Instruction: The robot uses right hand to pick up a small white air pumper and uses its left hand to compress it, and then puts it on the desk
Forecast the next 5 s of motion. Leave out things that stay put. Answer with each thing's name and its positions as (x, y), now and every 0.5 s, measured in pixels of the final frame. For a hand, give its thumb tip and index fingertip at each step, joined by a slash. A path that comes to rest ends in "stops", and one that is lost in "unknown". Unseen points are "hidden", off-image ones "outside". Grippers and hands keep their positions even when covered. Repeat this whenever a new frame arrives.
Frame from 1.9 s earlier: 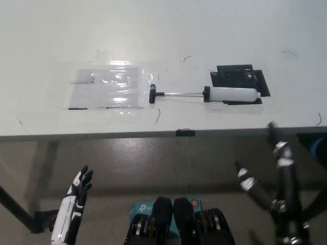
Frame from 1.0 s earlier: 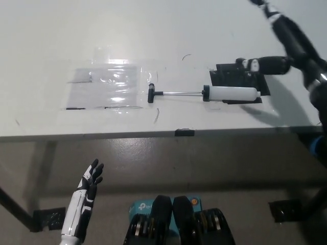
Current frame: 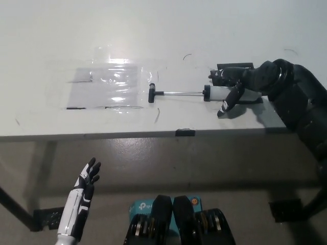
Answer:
small white air pump with black T-handle: (212, 94) (212, 94) (214, 85) (222, 70) (222, 70) (223, 68) (223, 70) (223, 70) (222, 70) (221, 70) (218, 73)
left robot hand: (90, 185)/(93, 159) (89, 186)/(92, 160) (87, 188)/(90, 161) (83, 190)/(86, 162) (74, 191)/(78, 163) (70, 191)/(75, 162) (69, 191)/(74, 161) (68, 191)/(74, 161) (69, 197)/(73, 167) (69, 199)/(73, 169) (63, 197)/(69, 166)
right robot hand: (219, 115)/(209, 77) (221, 113)/(210, 77) (225, 102)/(216, 72) (232, 82)/(226, 63) (235, 77)/(229, 63) (233, 74)/(227, 58) (228, 56)/(220, 36) (230, 84)/(231, 50) (229, 97)/(240, 63) (229, 97)/(234, 63) (230, 99)/(236, 67)

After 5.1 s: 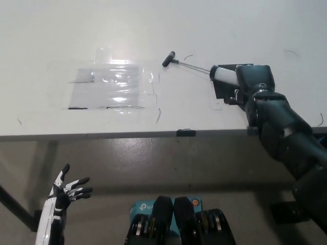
small white air pump with black T-handle: (217, 73) (214, 80) (210, 80) (204, 98) (199, 120) (193, 140) (187, 147) (184, 144) (171, 149) (147, 166) (143, 172)
left robot hand: (62, 197)/(67, 165) (61, 195)/(68, 164) (60, 198)/(68, 167) (56, 191)/(64, 156) (38, 156)/(48, 108) (37, 134)/(49, 78) (64, 138)/(77, 82) (88, 144)/(99, 91) (93, 145)/(103, 96) (93, 146)/(104, 96) (92, 149)/(103, 99)
right robot hand: (230, 100)/(237, 68) (230, 99)/(240, 70) (230, 101)/(236, 71) (226, 119)/(228, 93) (228, 136)/(219, 107) (229, 148)/(212, 122) (226, 152)/(210, 131) (221, 149)/(204, 128) (204, 155)/(185, 132) (170, 173)/(149, 151) (165, 177)/(149, 157)

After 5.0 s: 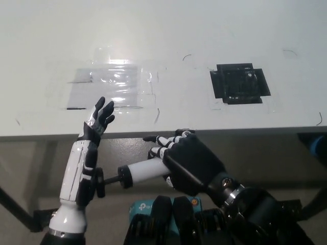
small white air pump with black T-handle: (143, 172) (209, 140) (224, 70) (215, 56) (227, 73) (239, 75) stops
left robot hand: (92, 149)/(103, 99) (29, 180)/(37, 134) (34, 194)/(42, 150) (47, 205)/(57, 163) (47, 205)/(57, 163) (46, 205)/(56, 163) (54, 191)/(64, 151) (62, 181)/(72, 146) (57, 181)/(67, 149) (57, 192)/(67, 163) (59, 198)/(68, 170)
right robot hand: (165, 177)/(149, 157) (230, 152)/(209, 126) (241, 84)/(230, 48) (229, 71)/(221, 48) (236, 82)/(227, 45) (236, 65)/(238, 9) (240, 54)/(271, 0) (219, 159)/(252, 93) (206, 187)/(236, 125) (203, 199)/(232, 143) (202, 208)/(229, 156)

